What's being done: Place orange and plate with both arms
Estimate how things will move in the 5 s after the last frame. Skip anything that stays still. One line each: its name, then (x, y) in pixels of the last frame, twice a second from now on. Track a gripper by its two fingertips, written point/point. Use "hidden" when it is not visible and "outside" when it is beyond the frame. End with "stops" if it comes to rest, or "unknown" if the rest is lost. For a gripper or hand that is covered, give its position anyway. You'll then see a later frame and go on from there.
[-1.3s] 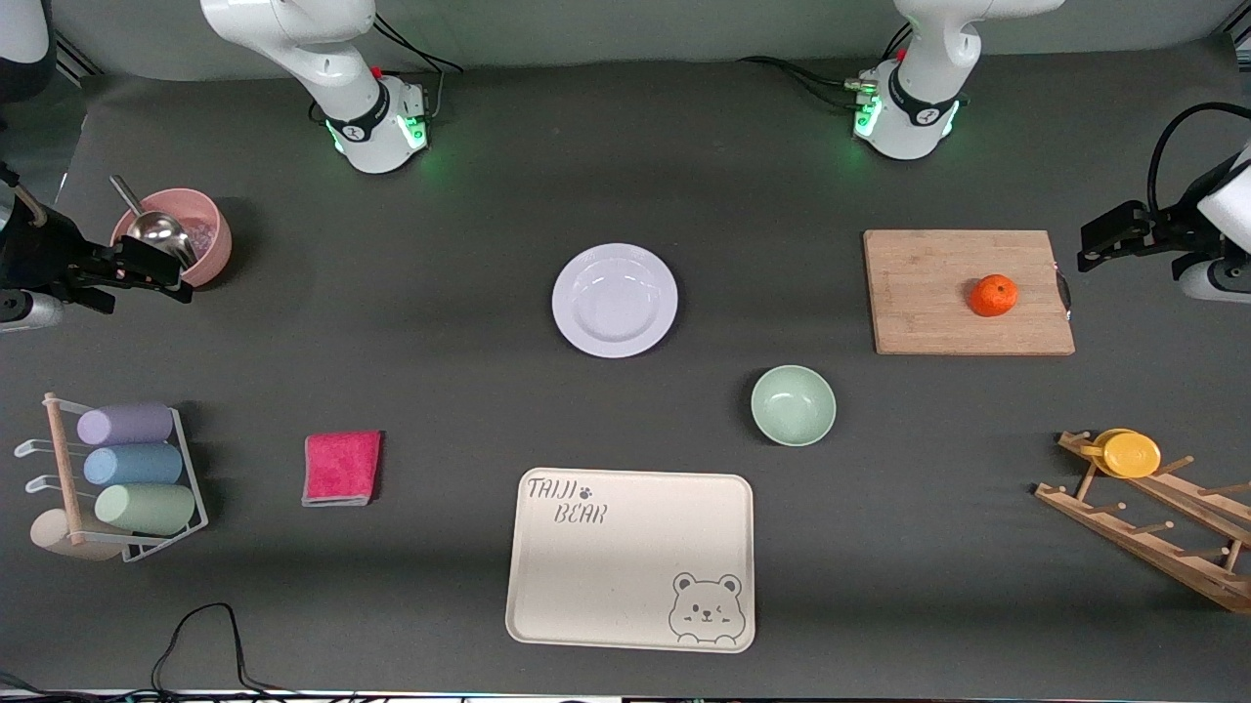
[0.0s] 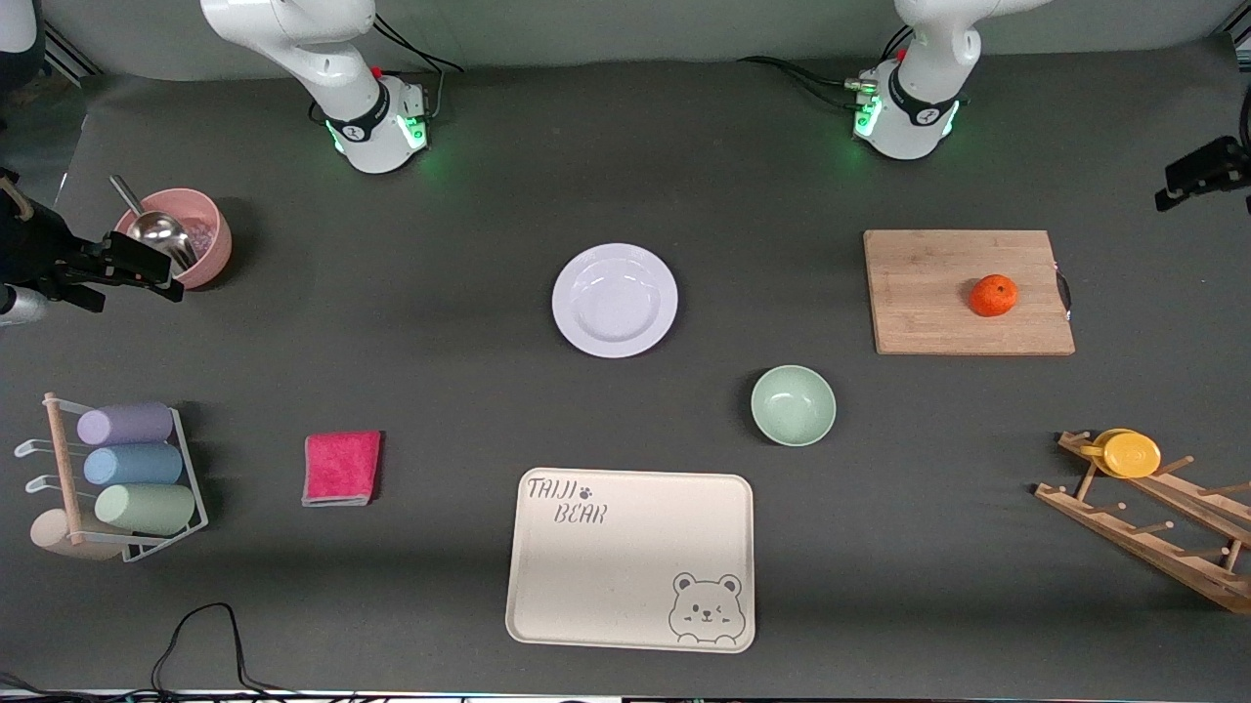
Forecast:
orange: (993, 295) (993, 295) (993, 295) (993, 295) (993, 295) (993, 295) (1004, 291) (1044, 277) (1083, 262) (971, 251) (824, 241)
robot's left gripper: (1161, 204)/(1248, 207) (1100, 168)/(1177, 166) (1049, 251)/(1115, 250) (989, 287)/(1045, 287) (977, 292)/(1030, 292) (981, 294)/(1034, 293) (975, 296)/(1026, 295) (977, 300)/(1016, 299) (1041, 273)/(1088, 272) (1059, 224)/(1115, 226) (818, 237)/(869, 234)
robot's right gripper: (106, 305)/(179, 295) (107, 305)/(180, 296) (114, 311)/(186, 301) (167, 331)/(227, 319) (250, 373)/(292, 365) (329, 415)/(353, 419) (405, 436)/(420, 447) (435, 421)/(444, 432) (480, 366)/(492, 357) (515, 328)/(523, 311) (523, 313)/(529, 290)

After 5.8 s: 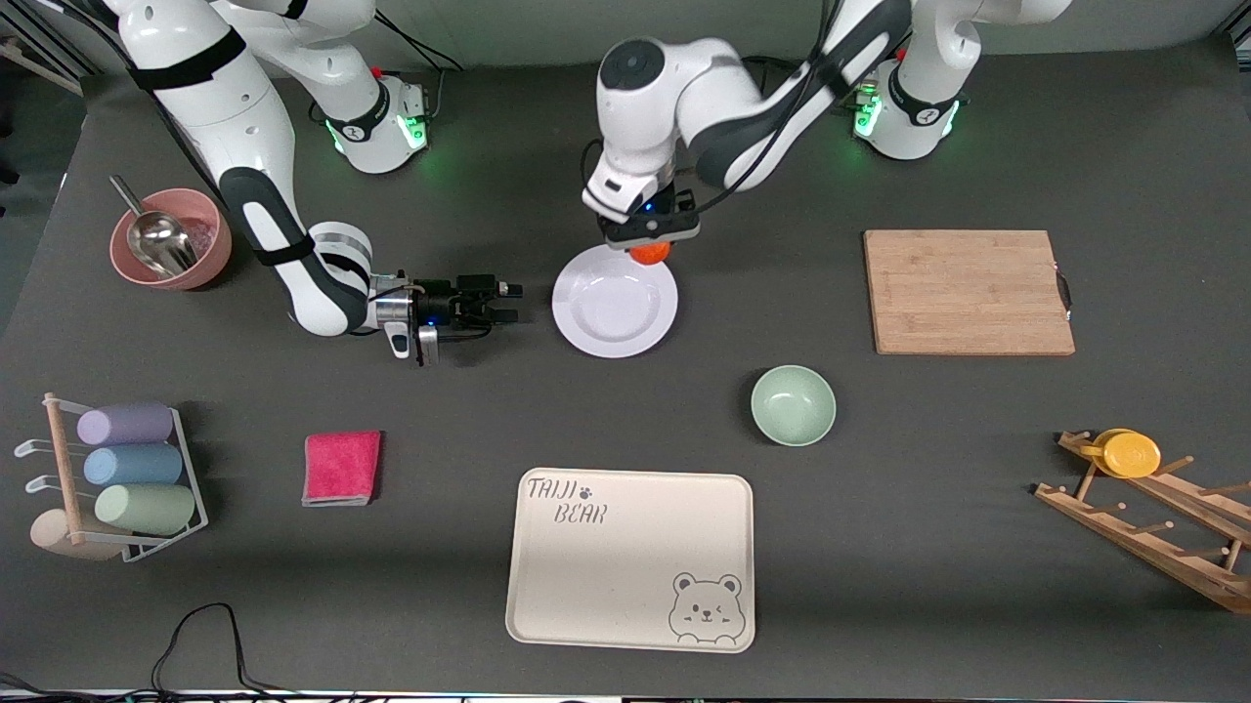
orange: (649, 246) (629, 282) (618, 295) (616, 299) (616, 299) (616, 299) (616, 299) (616, 299) (617, 289) (618, 278) (619, 289)
robot's left gripper: (625, 248)/(665, 240) (610, 283)/(646, 274) (597, 296)/(632, 287) (591, 301)/(639, 289) (629, 288)/(687, 273) (857, 302)/(929, 287) (1018, 319)/(1095, 309) (1070, 318)/(1151, 311) (1089, 304)/(1177, 301) (1073, 295)/(1158, 294) (1070, 289)/(1155, 289)
robot's right gripper: (518, 314)/(523, 292) (520, 318)/(526, 297) (521, 319)/(528, 298) (522, 319)/(529, 299) (539, 313)/(547, 292) (546, 311)/(555, 288) (555, 310)/(563, 288) (566, 307)/(574, 284) (572, 309)/(577, 294) (576, 305)/(577, 302) (574, 306)/(575, 304)

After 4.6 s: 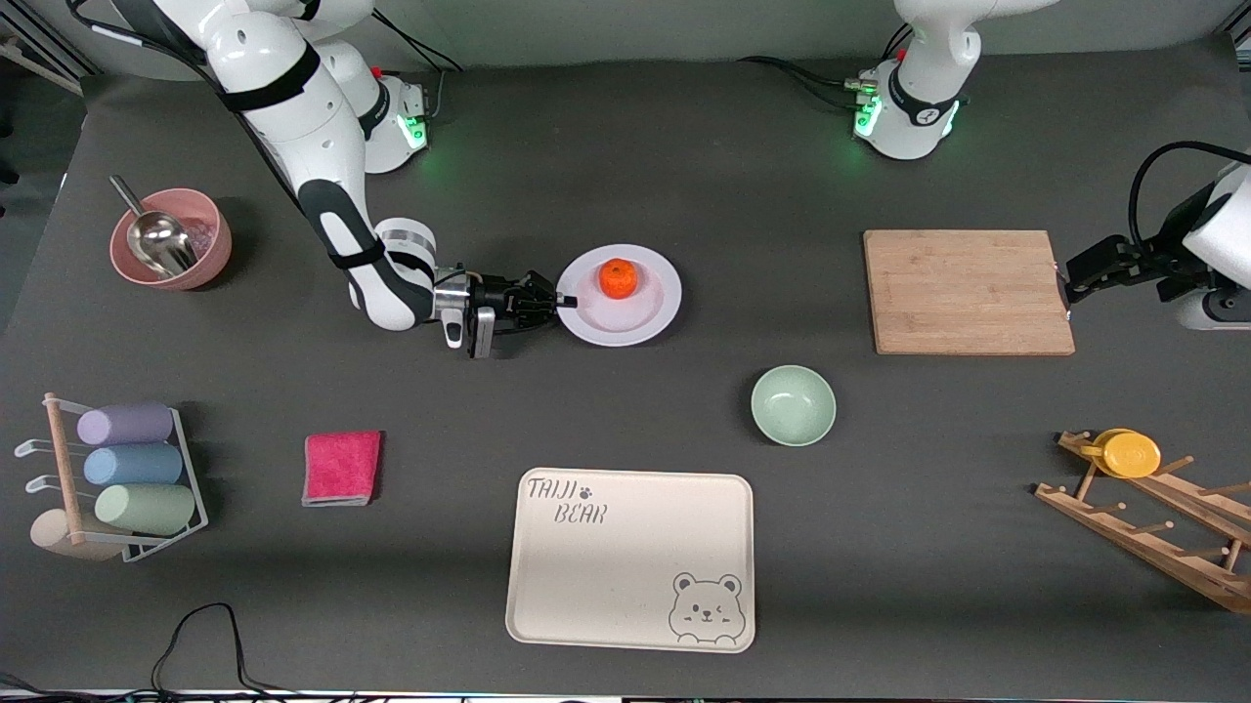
orange: (618, 277) (620, 291) (622, 304) (623, 321) (620, 395) (616, 468) (614, 522) (620, 533) stops
pale lavender plate: (618, 295) (619, 310) (620, 324) (621, 343) (615, 417) (609, 491) (605, 545) (611, 556) stops
robot's right gripper: (576, 305)/(577, 303) (574, 307)/(575, 305) (576, 312)/(577, 310) (574, 344)/(574, 342) (554, 416)/(554, 415) (550, 493)/(551, 493) (556, 537)/(557, 537) (563, 547)/(564, 547) (566, 546)/(569, 546) (554, 549)/(563, 551) (523, 564)/(536, 562)

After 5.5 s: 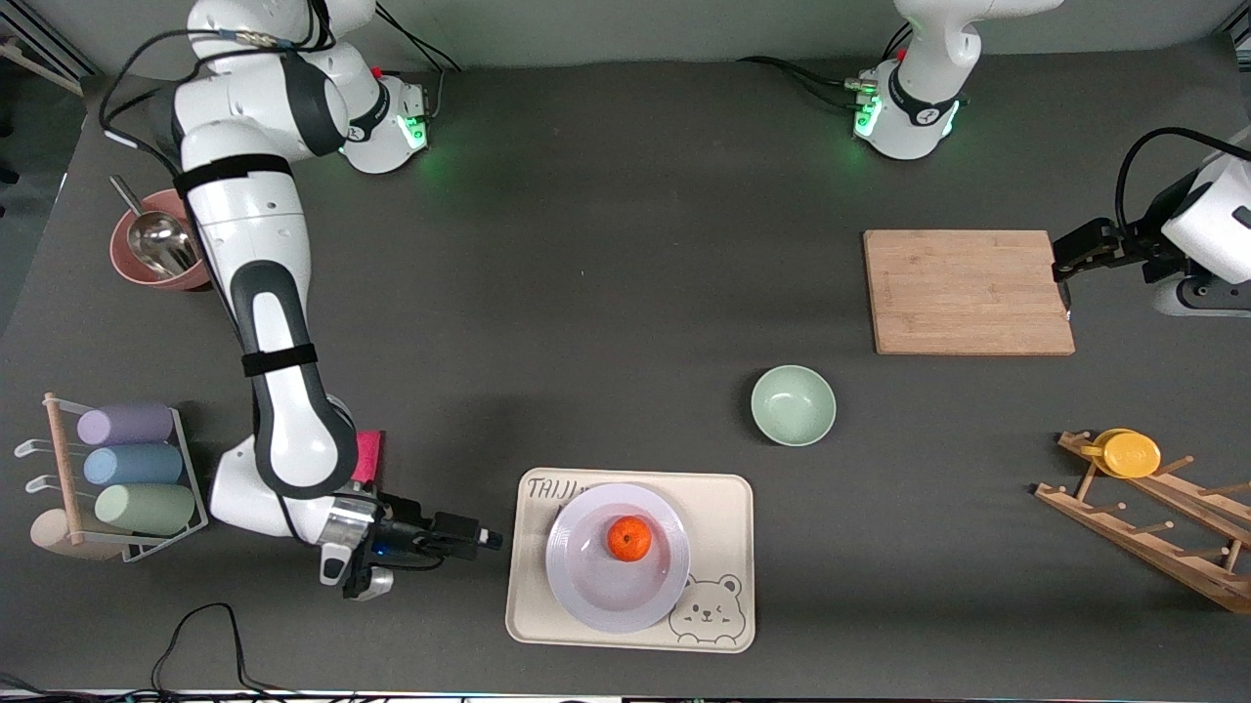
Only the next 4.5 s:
robot's right gripper: (477, 553)/(501, 543) (387, 510)/(425, 495) (285, 455)/(335, 445) (203, 427)/(266, 417) (125, 379)/(195, 366) (67, 350)/(140, 339) (59, 326)/(133, 316) (35, 313)/(113, 304) (61, 315)/(139, 312) (66, 316)/(144, 311)

